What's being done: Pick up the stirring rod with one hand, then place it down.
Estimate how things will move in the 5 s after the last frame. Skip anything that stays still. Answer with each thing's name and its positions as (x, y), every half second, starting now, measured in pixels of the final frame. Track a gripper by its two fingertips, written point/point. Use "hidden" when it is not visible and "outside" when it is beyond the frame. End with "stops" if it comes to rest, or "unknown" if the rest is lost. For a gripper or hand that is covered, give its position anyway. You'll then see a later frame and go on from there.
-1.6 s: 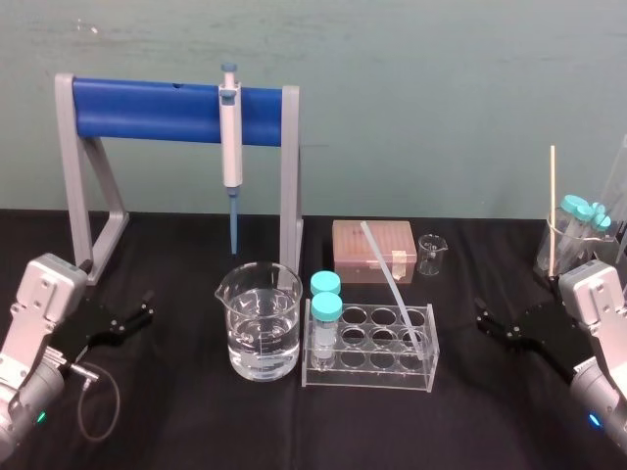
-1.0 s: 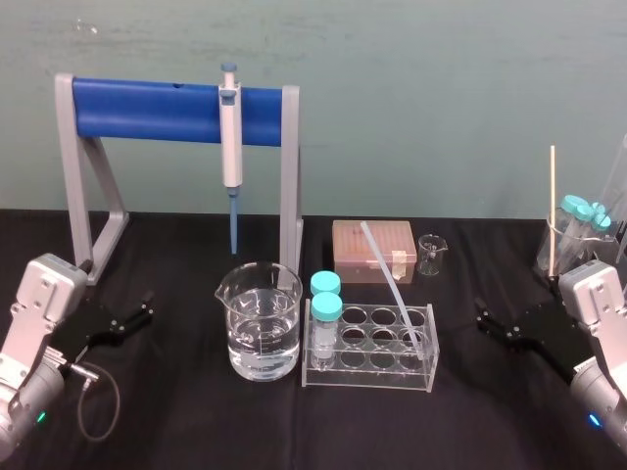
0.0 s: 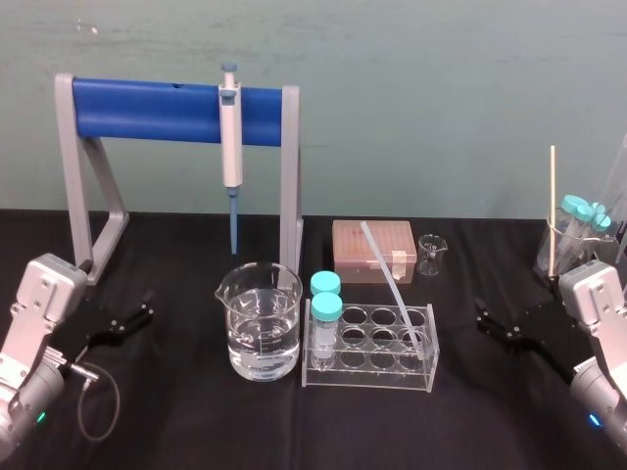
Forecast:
robot's right gripper: (478, 297)/(532, 270) (478, 297)/(532, 270) (460, 267)/(511, 236) (408, 260)/(451, 223) (388, 265)/(425, 229) (370, 266)/(404, 230) (355, 269)/(387, 234) (353, 269)/(385, 234) (355, 266)/(383, 235) (363, 258)/(376, 243) (371, 253)/(374, 250)

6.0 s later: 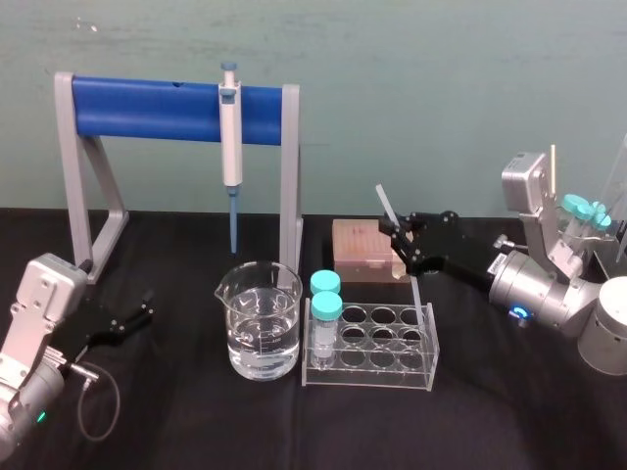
translucent white stirring rod: (407, 258) (417, 234) (428, 210) (433, 212) (437, 220) (441, 228) stops
robot's right gripper: (379, 221)/(383, 217) (386, 179)/(390, 176) (402, 167)/(406, 163) (420, 184)/(425, 180) (424, 190)/(428, 186) stops

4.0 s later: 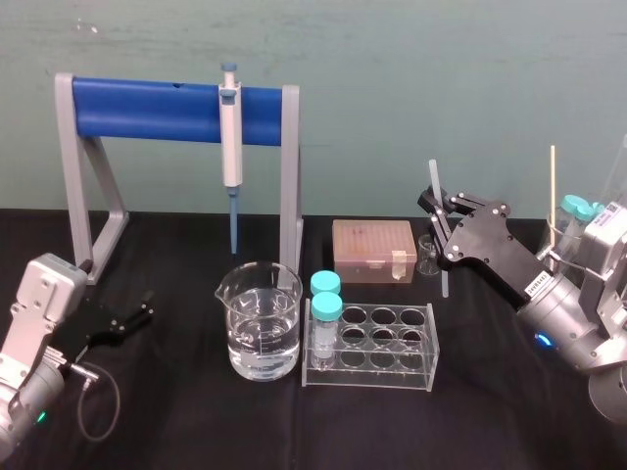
translucent white stirring rod: (441, 228) (441, 228) (441, 228) (441, 228) (441, 228) (439, 229) (435, 230) (421, 243) (418, 254) (414, 262) (414, 276)
robot's right gripper: (423, 191)/(428, 187) (423, 191)/(428, 187) (423, 191)/(428, 187) (423, 191)/(428, 187) (423, 191)/(428, 187) (423, 191)/(428, 187) (417, 193)/(422, 189) (405, 204)/(409, 200) (400, 215)/(404, 211) (398, 223)/(402, 220) (396, 240)/(400, 237)

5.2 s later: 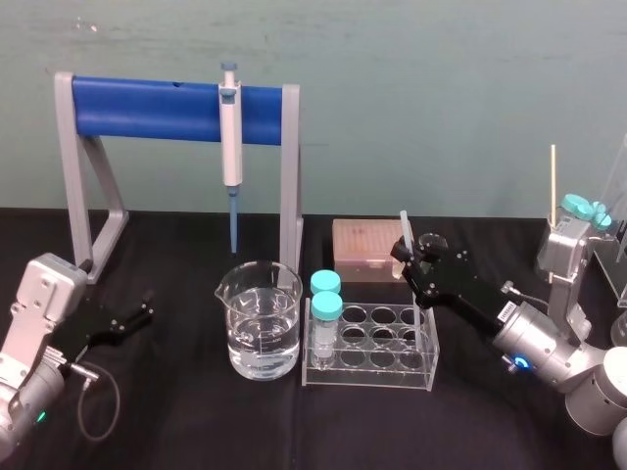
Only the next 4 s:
translucent white stirring rod: (413, 281) (412, 285) (412, 284) (402, 289) stops
robot's right gripper: (395, 243)/(398, 239) (393, 248)/(396, 245) (393, 247)/(397, 243) (382, 252)/(402, 234) (376, 258)/(411, 227) (419, 213)/(465, 189) (462, 215)/(508, 212) (459, 225)/(504, 224) (459, 224)/(505, 222)

